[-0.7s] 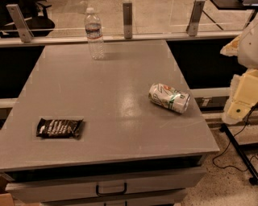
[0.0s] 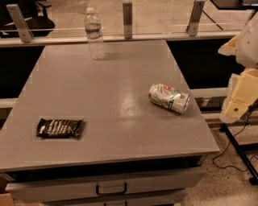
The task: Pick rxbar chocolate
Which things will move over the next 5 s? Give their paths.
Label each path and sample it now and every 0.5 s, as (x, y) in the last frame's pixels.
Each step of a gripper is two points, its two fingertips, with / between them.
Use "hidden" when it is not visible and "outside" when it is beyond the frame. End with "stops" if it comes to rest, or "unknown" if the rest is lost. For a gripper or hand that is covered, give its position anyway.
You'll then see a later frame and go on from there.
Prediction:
black RXBAR chocolate bar: (60, 129) (60, 129) (60, 129) (60, 129) (60, 129) (60, 129) (60, 129) (60, 129) (61, 123) (62, 116) (62, 117)
robot gripper: (227, 120)/(220, 51) (184, 120)/(178, 51) (141, 119)/(136, 51) (105, 120)/(102, 53) (82, 124)/(83, 60) (62, 132)/(69, 76) (56, 142)/(64, 91) (55, 144)/(63, 102) (55, 132)/(60, 109) (55, 115)/(56, 110) (54, 112)/(55, 109)

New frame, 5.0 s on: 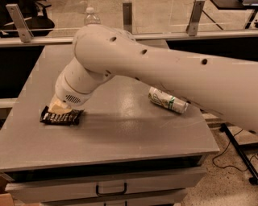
black RXBAR chocolate bar: (62, 117) (62, 117) (62, 117) (61, 117) (61, 117) (61, 118) (61, 121) (60, 119) (56, 102) (54, 76) (63, 52)
robot gripper: (54, 112)/(55, 109) (53, 112)/(54, 108) (51, 121)/(55, 99) (50, 133)/(58, 89) (53, 137)/(63, 92) (55, 135)/(63, 101) (54, 130)/(58, 113) (54, 127)/(57, 113) (49, 109)/(51, 94) (46, 83)/(47, 66) (53, 57)/(55, 39)

